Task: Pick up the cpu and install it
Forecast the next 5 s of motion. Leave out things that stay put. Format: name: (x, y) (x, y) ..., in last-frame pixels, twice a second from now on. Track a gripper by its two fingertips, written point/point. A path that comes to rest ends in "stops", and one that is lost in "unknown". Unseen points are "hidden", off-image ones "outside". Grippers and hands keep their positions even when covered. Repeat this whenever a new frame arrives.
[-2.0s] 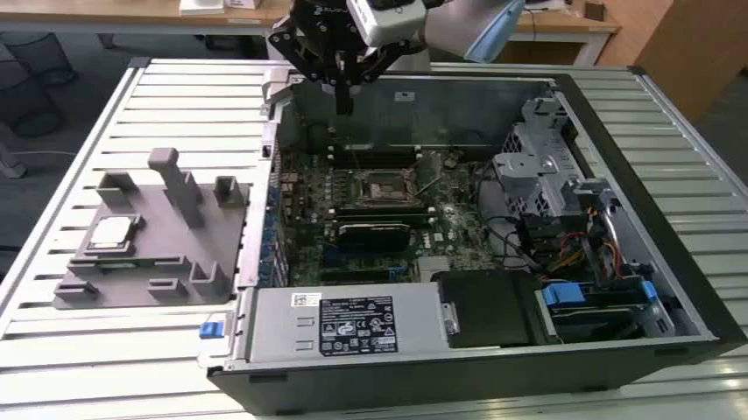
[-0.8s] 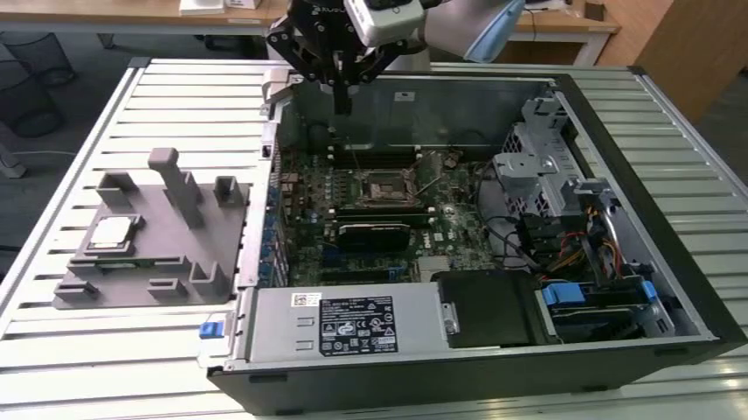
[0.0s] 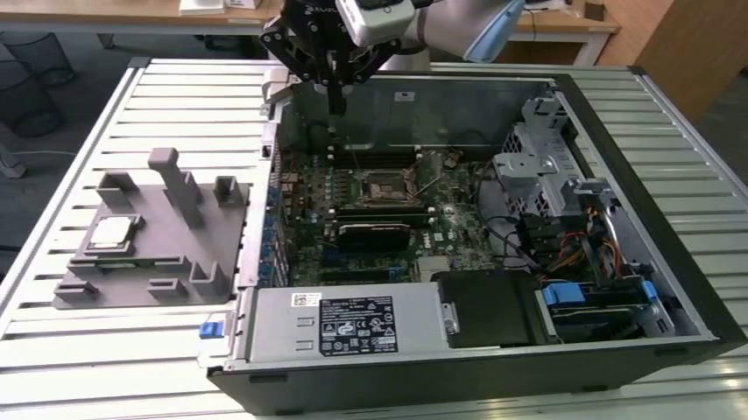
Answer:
gripper: (337, 118)/(337, 118) (334, 118)/(333, 118) (332, 118)/(331, 118) (329, 118)/(328, 118) (327, 119)/(327, 119) (325, 119)/(324, 119) (322, 119)/(322, 119) (320, 119)/(320, 119) (318, 119)/(318, 119) stops

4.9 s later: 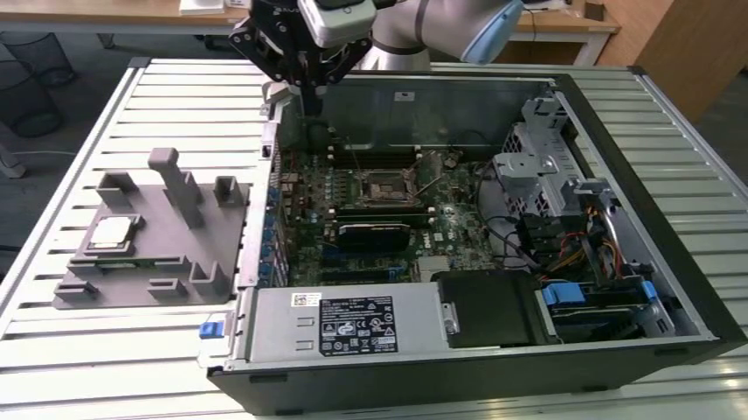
gripper: (314, 119)/(314, 119) (311, 119)/(311, 119) (309, 119)/(308, 119) (305, 119)/(305, 119) (302, 119)/(301, 119) (298, 120)/(297, 120) (295, 120)/(294, 120) (292, 120)/(291, 120) (289, 120)/(288, 120) (284, 120)/(283, 120) (280, 120)/(279, 120)

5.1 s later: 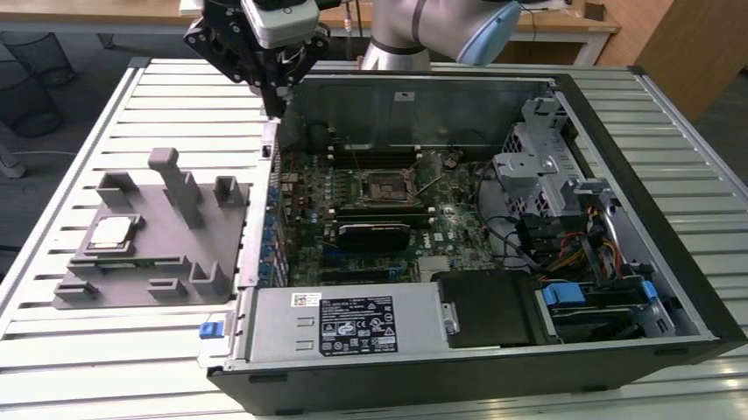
gripper: (279, 120)/(279, 120) (274, 120)/(274, 120) (270, 120)/(270, 120) (263, 120)/(263, 120) (257, 121)/(256, 121) (250, 121)/(249, 121) (242, 121)/(242, 121) (235, 121)/(234, 121) (227, 121)/(227, 121) (218, 122)/(218, 121) (210, 122)/(209, 122)

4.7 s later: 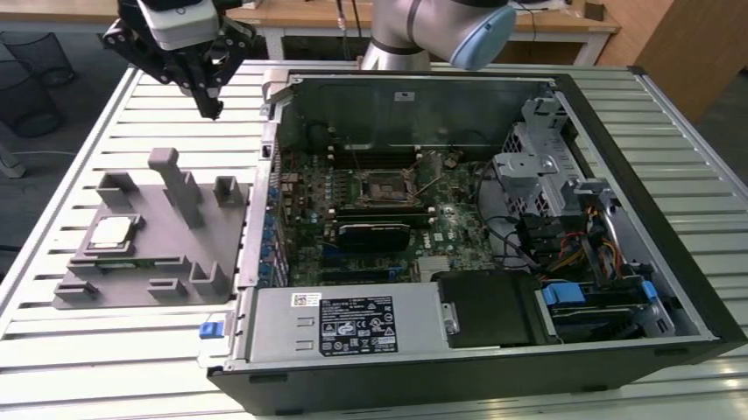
gripper: (215, 122)/(214, 122) (206, 122)/(205, 122) (197, 122)/(197, 122) (189, 123)/(188, 123) (179, 123)/(179, 123) (169, 124)/(169, 124) (161, 124)/(160, 124) (155, 125)/(154, 125) (149, 126)/(148, 126) (143, 126)/(143, 126) (137, 127)/(136, 127)

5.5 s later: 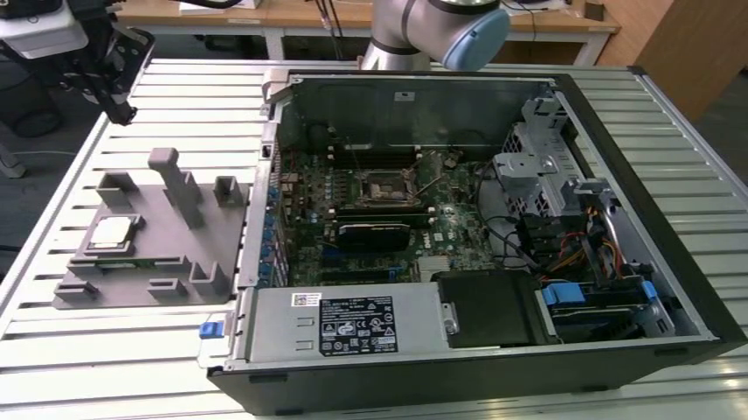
gripper: (130, 128)/(130, 128) (123, 128)/(123, 128) (113, 129)/(113, 129) (103, 130)/(102, 130) (90, 131)/(90, 131) (77, 132)/(76, 132) (65, 133)/(65, 133) (55, 134)/(55, 134) (49, 134)/(48, 134) stops

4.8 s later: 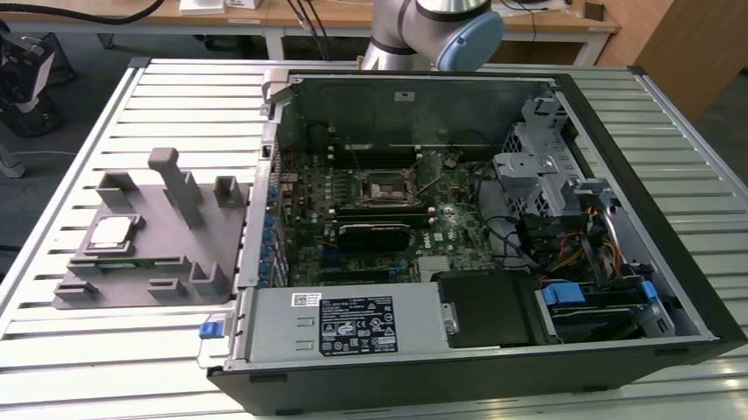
gripper: (44, 136)/(44, 136) (44, 137)/(44, 137) (45, 139)/(45, 139) (48, 143)/(48, 143) (55, 148)/(51, 148) (65, 151)/(45, 151) (76, 154)/(39, 153) (78, 156)/(39, 155) stops

